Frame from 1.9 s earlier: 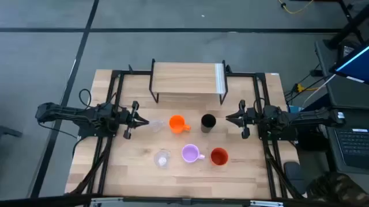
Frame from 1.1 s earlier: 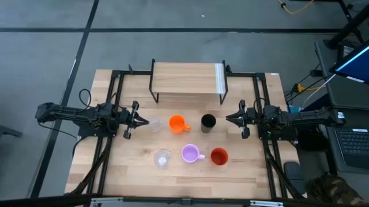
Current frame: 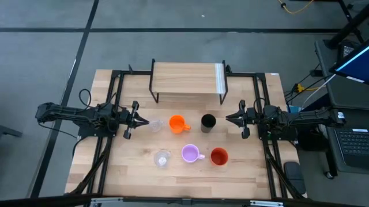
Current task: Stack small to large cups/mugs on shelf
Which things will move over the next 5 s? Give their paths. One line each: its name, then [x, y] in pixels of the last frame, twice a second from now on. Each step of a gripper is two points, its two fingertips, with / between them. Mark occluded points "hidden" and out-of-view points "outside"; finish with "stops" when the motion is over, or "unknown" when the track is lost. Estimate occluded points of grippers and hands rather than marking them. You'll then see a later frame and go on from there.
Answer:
robot's left gripper: [149, 123]/[149, 123] [149, 123]/[149, 123] [149, 123]/[149, 123] [149, 123]/[149, 123] [149, 123]/[149, 123] [149, 122]/[149, 123] [150, 115]/[149, 120] [148, 105]/[148, 111] [156, 107]/[157, 113] [157, 122]/[157, 129] [155, 126]/[156, 133]
robot's right gripper: [226, 119]/[226, 118] [226, 119]/[226, 117] [226, 119]/[226, 117] [226, 118]/[226, 117] [226, 118]/[226, 117] [227, 119]/[226, 114] [227, 113]/[227, 108] [227, 111]/[228, 106] [226, 115]/[226, 109] stops

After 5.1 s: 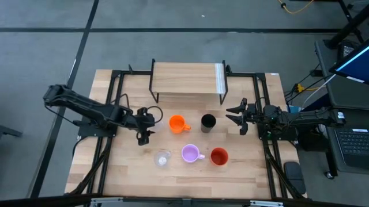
small clear plastic cup: [156, 125] [156, 125] [156, 125] [156, 125] [156, 125] hidden hidden hidden hidden [166, 67] [167, 68]
robot's left gripper: [154, 126]/[155, 133] [154, 124]/[155, 130] [154, 124]/[155, 131] [155, 125]/[155, 132] [155, 127]/[155, 128] [160, 122]/[160, 122] [168, 79]/[168, 79] [169, 68]/[169, 68] [166, 70]/[166, 70] stops

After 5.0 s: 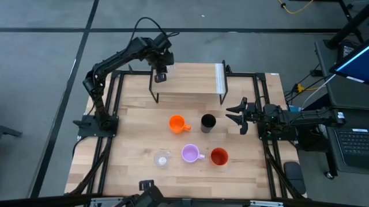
robot's left gripper: [167, 72]/[167, 72] [165, 73]/[165, 73] [165, 71]/[165, 74] [164, 67]/[164, 71] [167, 74]/[168, 78] [172, 91]/[173, 96] [166, 112]/[168, 119] [163, 132]/[165, 139] [157, 146]/[160, 152] [155, 148]/[159, 154] [156, 149]/[159, 155]

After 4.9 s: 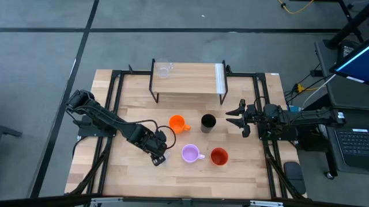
clear plastic mug: [162, 159] [162, 159] [162, 159] [162, 153] [161, 116] [158, 85] [163, 83] stops
robot's left gripper: [156, 149]/[160, 155] [157, 151]/[161, 157] [157, 152]/[160, 157] [159, 155]/[159, 155] [158, 109]/[158, 109] [155, 82]/[155, 82] [159, 81]/[159, 81] [159, 78]/[159, 78] [160, 76]/[160, 77] [162, 74]/[162, 77] [168, 65]/[170, 69]

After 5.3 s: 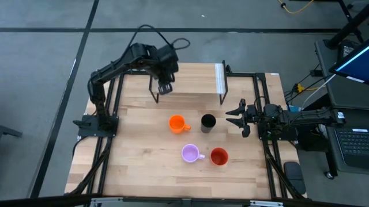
orange mug: [178, 124] [178, 124] [178, 124] [178, 124] [178, 124] [178, 124] [178, 124] [178, 124] [178, 124] [179, 123] [180, 117]
robot's left gripper: [169, 79]/[170, 83] [168, 93]/[168, 97] [161, 99]/[161, 102] [155, 106]/[156, 109] [155, 112]/[155, 115] [155, 117]/[154, 120] stops
robot's right gripper: [226, 119]/[226, 114] [228, 117]/[227, 111] [228, 115]/[227, 110] [219, 114]/[219, 108] [199, 117]/[199, 108] [187, 126]/[186, 117] [181, 136]/[179, 128] [178, 136]/[176, 127] [177, 135]/[176, 127] [177, 129]/[177, 128] [183, 126]/[183, 125]

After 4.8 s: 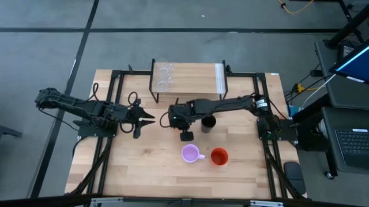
orange mug: [179, 121] [182, 110] [187, 76] [186, 71] [186, 69] [187, 70] stops
robot's right gripper: [178, 128]/[178, 127] [185, 117]/[185, 117] [188, 84]/[188, 83] [186, 74]/[186, 74] [186, 76]/[186, 76] [188, 77]/[188, 76] [188, 79]/[188, 76] [187, 79]/[186, 73] [198, 70]/[197, 62] [201, 69]/[202, 63] [197, 74]/[198, 68]

